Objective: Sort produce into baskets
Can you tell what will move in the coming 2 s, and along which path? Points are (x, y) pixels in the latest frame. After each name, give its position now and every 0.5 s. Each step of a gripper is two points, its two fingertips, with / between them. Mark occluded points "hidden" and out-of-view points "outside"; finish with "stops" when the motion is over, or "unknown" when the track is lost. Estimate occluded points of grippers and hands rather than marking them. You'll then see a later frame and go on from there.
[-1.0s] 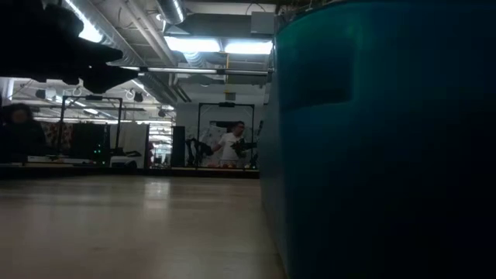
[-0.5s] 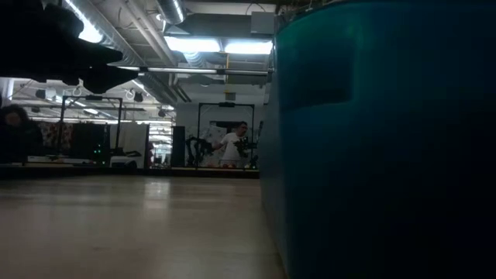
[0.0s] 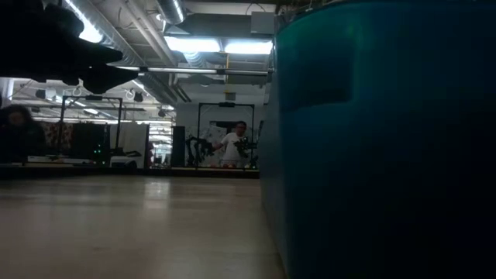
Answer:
robot's right gripper: (369, 78)/(369, 78) (389, 81)/(388, 81) (392, 81)/(392, 81) (388, 88)/(388, 89) (388, 89)/(388, 89)

